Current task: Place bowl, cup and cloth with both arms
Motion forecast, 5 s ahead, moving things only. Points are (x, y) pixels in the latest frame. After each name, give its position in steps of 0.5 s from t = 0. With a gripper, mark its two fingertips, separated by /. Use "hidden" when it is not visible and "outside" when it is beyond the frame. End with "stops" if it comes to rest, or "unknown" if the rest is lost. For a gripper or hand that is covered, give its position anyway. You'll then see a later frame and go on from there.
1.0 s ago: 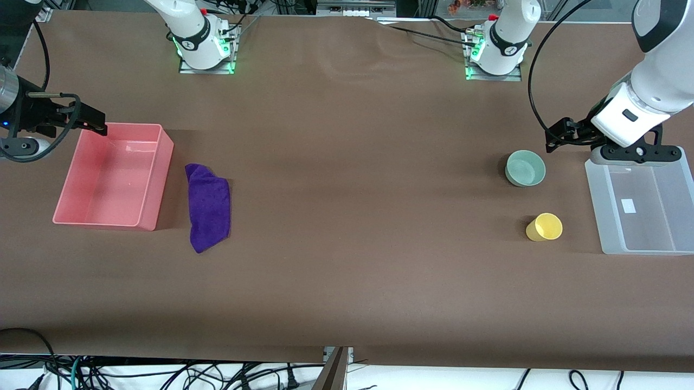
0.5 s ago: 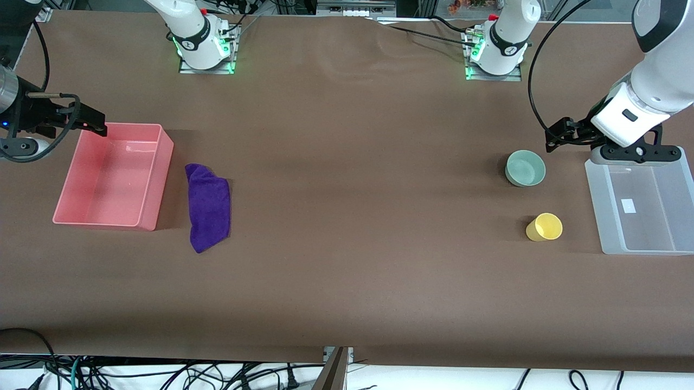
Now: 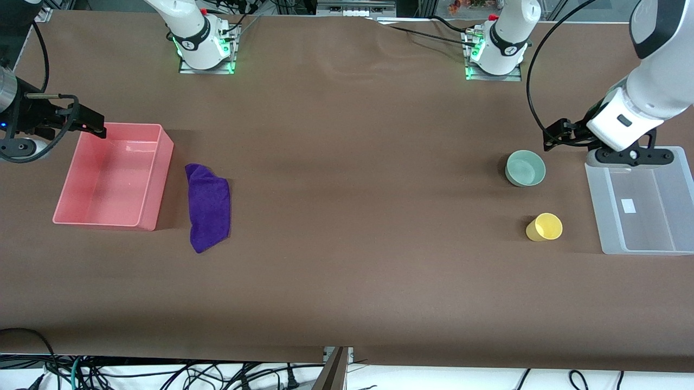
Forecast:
green bowl: (525, 168) (525, 168) (525, 168) (524, 168) (531, 167) (574, 169) (629, 184) (633, 193) stops
yellow cup: (544, 227) (544, 227) (544, 227) (544, 227) (544, 227) (544, 227) (544, 227) (544, 227) (544, 227) (548, 225) (558, 220)
purple cloth: (208, 207) (208, 207) (208, 207) (208, 207) (208, 207) (209, 207) (211, 207) (195, 200) (155, 181) (133, 172) (131, 172)
robot's left gripper: (547, 146)/(587, 148) (551, 148)/(586, 155) (541, 163)/(569, 178) (523, 167)/(542, 179) (536, 177)/(537, 178) (597, 178)/(598, 178) (655, 195)/(655, 195) (644, 205)/(647, 207) (653, 203)/(676, 219) (581, 215)/(610, 231) (548, 228)/(564, 236)
robot's right gripper: (56, 136)/(103, 134) (57, 136)/(104, 134) (85, 147)/(127, 145) (162, 185)/(196, 181) (192, 197)/(221, 193) (203, 202)/(227, 198) (212, 201)/(215, 201) (210, 201)/(211, 201) (162, 182)/(163, 182) (73, 155)/(73, 155) (78, 156)/(78, 156)

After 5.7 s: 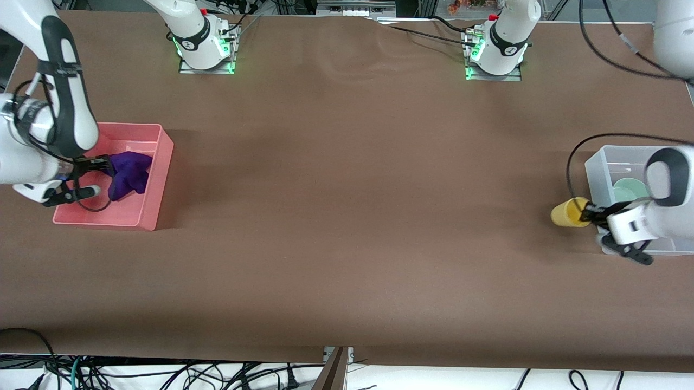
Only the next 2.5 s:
yellow cup: (570, 213) (641, 185) (643, 191) (637, 194) stops
robot's left gripper: (584, 216)/(585, 217) (655, 189)/(656, 190) (657, 189)/(665, 195) (645, 187)/(676, 208) (606, 172)/(645, 189) (581, 160)/(626, 165)
robot's right gripper: (98, 168)/(109, 165) (56, 159)/(97, 149) (62, 150)/(106, 144) (53, 146)/(99, 141) stops

